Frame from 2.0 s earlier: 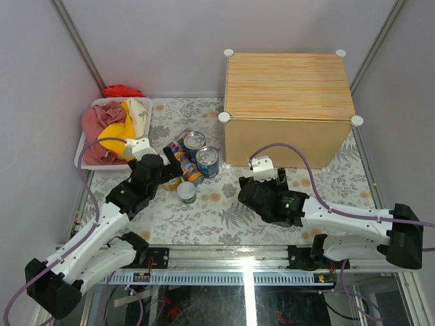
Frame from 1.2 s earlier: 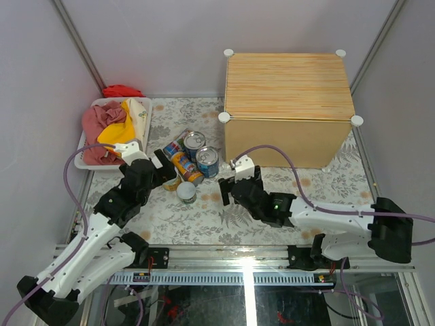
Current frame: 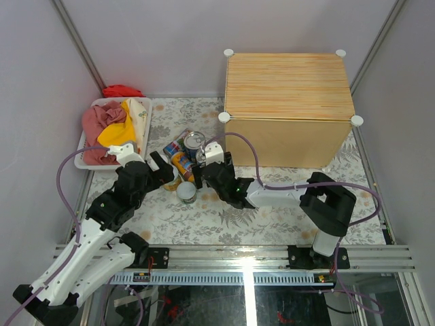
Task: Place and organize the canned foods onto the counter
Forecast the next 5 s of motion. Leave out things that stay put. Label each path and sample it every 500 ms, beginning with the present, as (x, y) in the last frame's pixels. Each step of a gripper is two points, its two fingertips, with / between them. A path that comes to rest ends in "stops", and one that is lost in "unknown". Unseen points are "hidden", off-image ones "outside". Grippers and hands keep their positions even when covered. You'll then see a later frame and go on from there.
light blue soup can: (208, 162) (208, 162) (208, 162) (208, 163) (210, 164) (215, 168) (217, 165) (236, 130) (256, 94) (310, 62) (334, 58)
robot's left gripper: (148, 175)/(171, 166) (148, 177)/(170, 168) (146, 178)/(169, 169) (142, 180)/(165, 171) (141, 180)/(164, 171) (142, 181)/(164, 171) (142, 180)/(164, 170) (143, 179)/(164, 168) (144, 179)/(165, 168) (145, 179)/(166, 168) (148, 177)/(170, 167)
robot's right gripper: (198, 173)/(220, 165) (197, 169)/(219, 161) (198, 165)/(219, 157) (197, 164)/(215, 156) (202, 170)/(220, 161) (207, 178)/(225, 167) (207, 178)/(226, 163) (205, 140)/(229, 124) (241, 94)/(270, 84) (297, 61)/(325, 61) (324, 51)/(349, 55)

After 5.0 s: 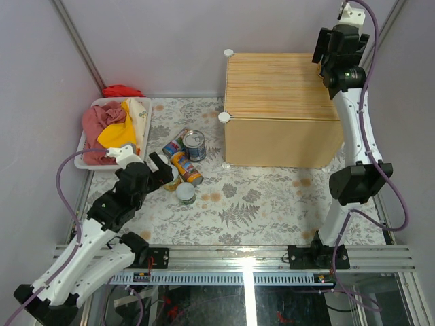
robot's left gripper: (148, 177)/(170, 167) (151, 172)/(173, 163) (152, 171)/(175, 163) (151, 171)/(174, 162) (148, 171)/(171, 162) (146, 174)/(168, 163) (140, 180)/(161, 167) (137, 185)/(157, 171) stops
robot's right gripper: (324, 51)/(349, 55) (321, 45)/(346, 49) (320, 44)/(347, 49) (324, 44)/(352, 51) (329, 31)/(360, 39) (240, 74)/(272, 66) (178, 143)/(204, 125) (174, 170)/(198, 159) (180, 164)/(204, 159) (183, 156)/(205, 151) (184, 149)/(206, 145)

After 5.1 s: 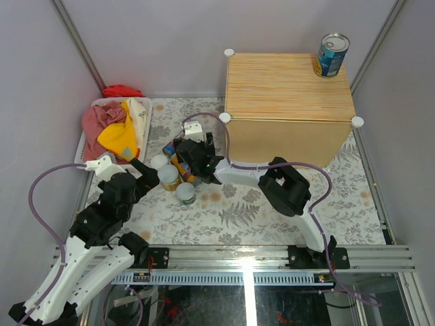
dark blue soup can: hidden hidden hidden hidden (191, 153) (185, 156) (177, 153) (186, 127) (215, 91) (295, 61) (328, 72)
robot's left gripper: (134, 183)/(154, 170) (131, 185)/(151, 171) (130, 186)/(150, 172) stops
robot's right gripper: (184, 149)/(206, 144) (183, 144)/(205, 139) (184, 144)/(204, 139) (184, 148)/(204, 142) (186, 157)/(205, 148) (185, 164)/(202, 151) (172, 163)/(191, 147) (167, 132)/(192, 115) (201, 88)/(232, 77) (287, 51)/(320, 52) (319, 67)/(347, 72)

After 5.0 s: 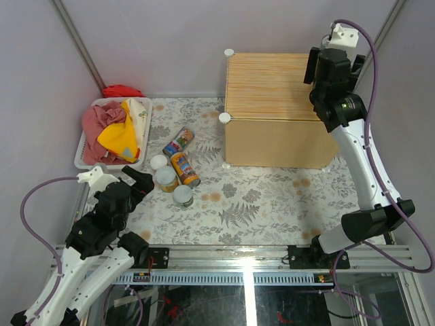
dark blue soup can: (330, 73) (334, 80) (334, 85) stops
robot's right gripper: (320, 69)/(348, 74) (324, 73)/(351, 79) (323, 80)/(351, 85) (322, 78)/(350, 83) (324, 78)/(351, 83) (322, 79)/(352, 86) (324, 76)/(354, 83) (332, 61)/(364, 70) (315, 35)/(352, 41) (193, 83)/(224, 70) (166, 146)/(189, 132)

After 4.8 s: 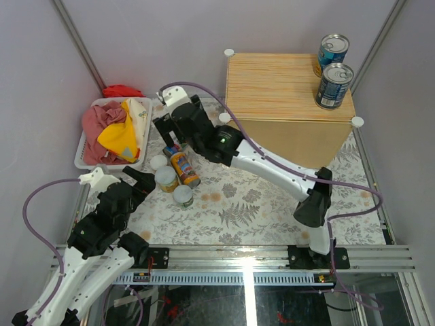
tall orange can: (185, 170) (185, 170) (185, 170) (185, 170) (185, 170) (186, 170) (187, 170) (189, 169) (191, 166) (189, 157) (186, 138)
robot's right gripper: (167, 131)/(191, 117) (166, 161)/(187, 148) (170, 169)/(190, 158) (176, 163)/(196, 154) (175, 168)/(194, 159) (176, 170)/(191, 163) (177, 169)/(190, 163) (183, 169)/(197, 162) (183, 161)/(197, 153) (181, 159)/(195, 150) (176, 138)/(191, 129)

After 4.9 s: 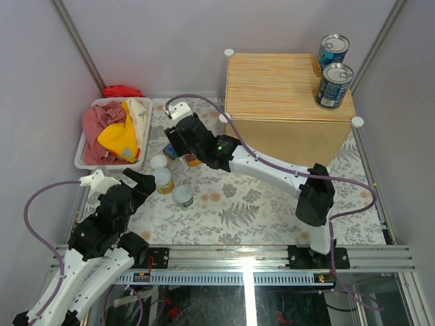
tall orange can: (186, 145) (186, 118) (199, 87) (254, 46) (288, 42) (293, 44) (296, 46) stops
robot's right gripper: (176, 142)/(191, 133) (173, 124)/(190, 114) (180, 83)/(201, 73) (248, 39)/(271, 37) (284, 33)/(306, 35) (288, 40)/(307, 43) (289, 43)/(308, 46) (291, 41)/(310, 44) (290, 42)/(308, 45) (287, 42)/(313, 47) (288, 39)/(315, 45)

